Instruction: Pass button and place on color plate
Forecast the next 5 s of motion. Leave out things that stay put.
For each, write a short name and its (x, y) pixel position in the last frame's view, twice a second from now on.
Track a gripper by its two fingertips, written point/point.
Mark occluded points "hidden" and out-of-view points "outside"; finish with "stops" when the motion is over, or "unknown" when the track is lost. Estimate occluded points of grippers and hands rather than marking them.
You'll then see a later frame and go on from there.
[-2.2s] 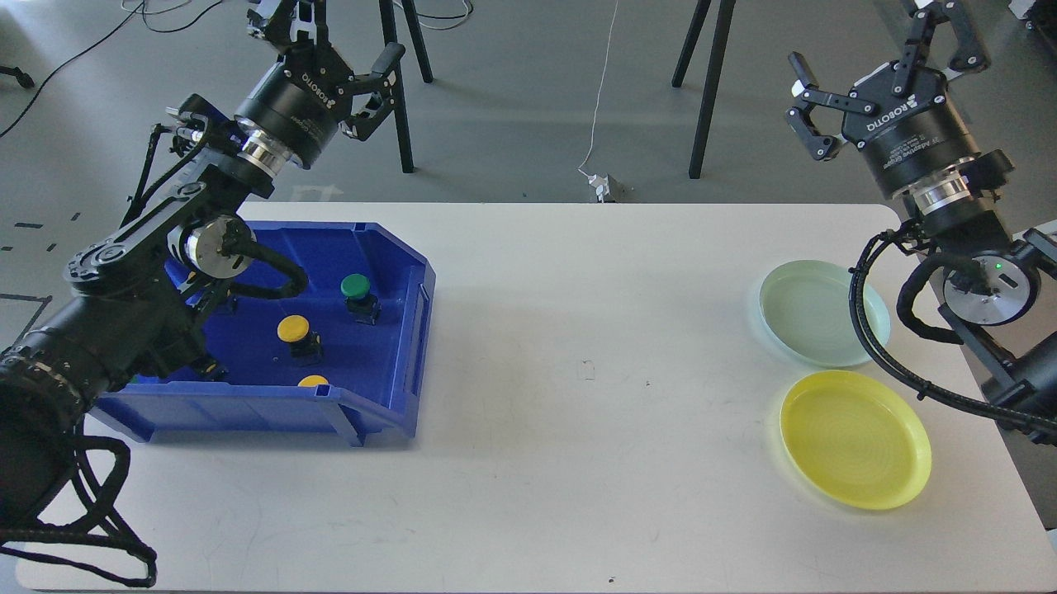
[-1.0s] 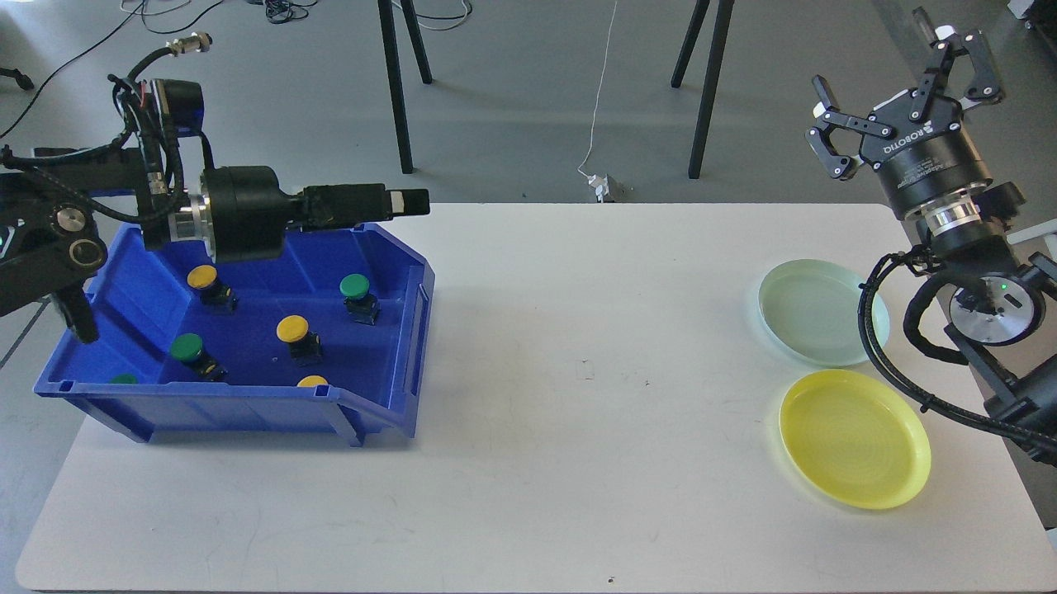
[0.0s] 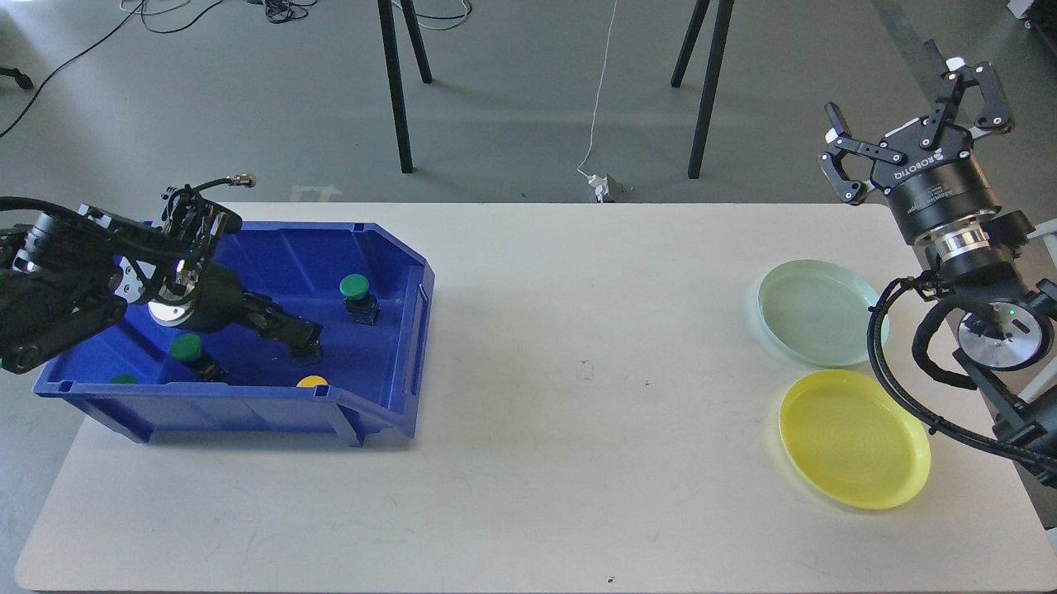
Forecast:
yellow push button: (299, 338) (302, 337) (303, 337) (293, 307) (344, 229) (519, 148) (558, 178) (558, 178) (558, 178) (557, 181) (656, 184)
robot's left gripper: (306, 332)/(256, 309) (306, 342)/(258, 321) (305, 342)/(280, 331) (304, 332)/(303, 331) (268, 182)/(267, 182) (506, 144)/(506, 146) (540, 174)/(540, 176) (540, 173)/(540, 175) (539, 174)/(539, 176) (539, 170)/(538, 179) (535, 152)/(527, 198)
robot's right gripper: (928, 46)/(835, 102) (927, 55)/(835, 111) (926, 71)/(836, 125) (928, 75)/(838, 128) (1009, 60)/(906, 107) (860, 115)/(800, 181) (701, 113)/(661, 183) (602, 142)/(568, 214) (589, 145)/(563, 195) (573, 166)/(570, 174) (589, 174)/(587, 179)

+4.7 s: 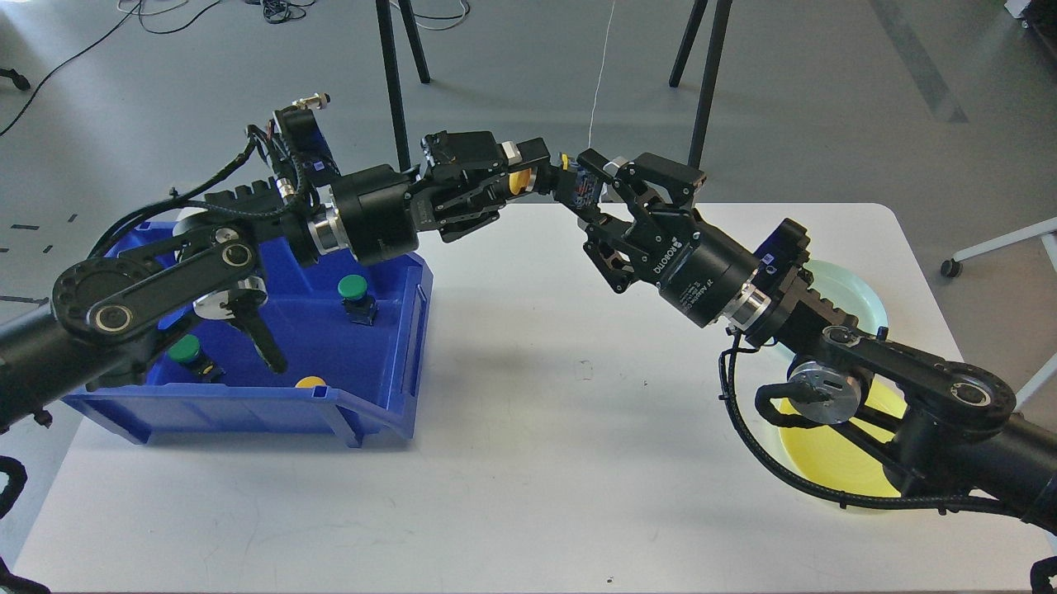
yellow push button: (558, 182) (748, 186) (901, 431) (856, 437) (862, 439) (868, 441) stops
green push button: (198, 358) (198, 358) (198, 358) (198, 358) (198, 358) (198, 358) (198, 358) (198, 358) (200, 358) (204, 354) (237, 230)
robot's left gripper: (535, 153)/(527, 197) (533, 152)/(527, 198) (524, 140)/(519, 190) (431, 96)/(423, 143) (316, 245)/(275, 240) (214, 323)/(165, 306) (209, 351)/(159, 337) (213, 361)/(165, 349) (213, 354)/(177, 345) (191, 354)/(188, 354) (214, 229)/(212, 228)
robot's right gripper: (576, 170)/(573, 176) (753, 187)/(750, 190) (919, 434)/(910, 437) (908, 435)/(833, 461) (938, 278)/(852, 311) (974, 177)/(881, 222) (974, 188)/(881, 232) (973, 196)/(881, 239) (974, 201)/(882, 243) (973, 202)/(881, 245) (965, 204)/(877, 250)

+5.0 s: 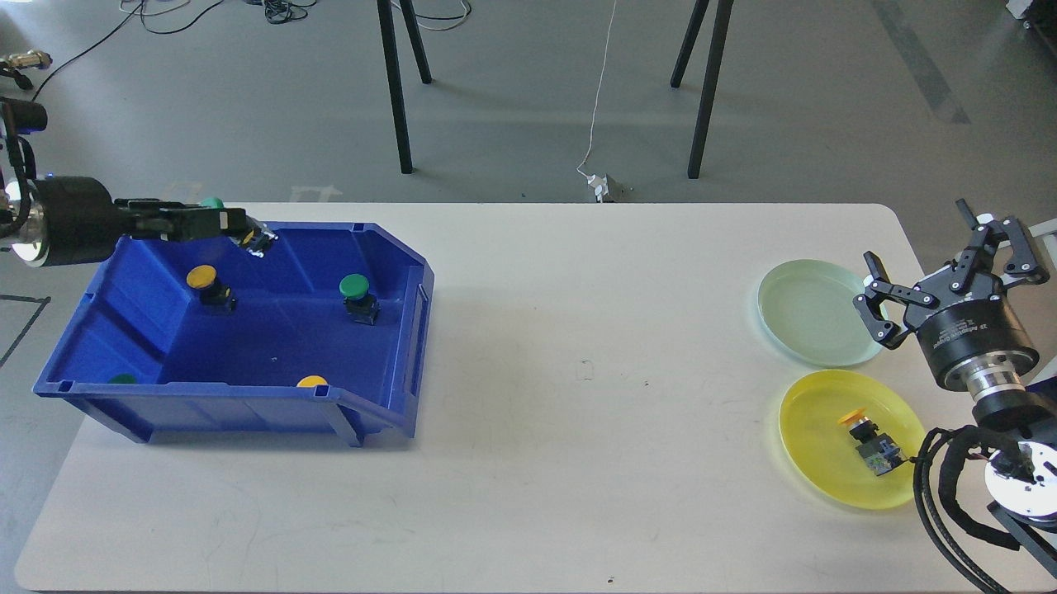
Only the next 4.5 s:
green push button: (238, 226) (536, 145) (627, 169) (623, 174) (624, 176) (621, 175) (664, 174) (829, 249) (856, 302) (833, 308)
robot's left gripper: (218, 225)/(216, 225) (529, 136)/(527, 138) (605, 164)/(604, 166) (603, 169)/(601, 170) (603, 171)/(602, 173) (605, 168)/(599, 175) (604, 150)/(583, 180) (596, 133)/(578, 168) (595, 132)/(577, 168) (563, 85)/(556, 134)
robot's right gripper: (962, 204)/(875, 250) (849, 187)/(785, 251) (702, 162)/(652, 237) (693, 141)/(638, 216) (629, 141)/(600, 188) (610, 157)/(610, 158) (624, 171)/(624, 172) (855, 236)/(854, 236) (870, 301)/(848, 311) (891, 266)/(827, 300)

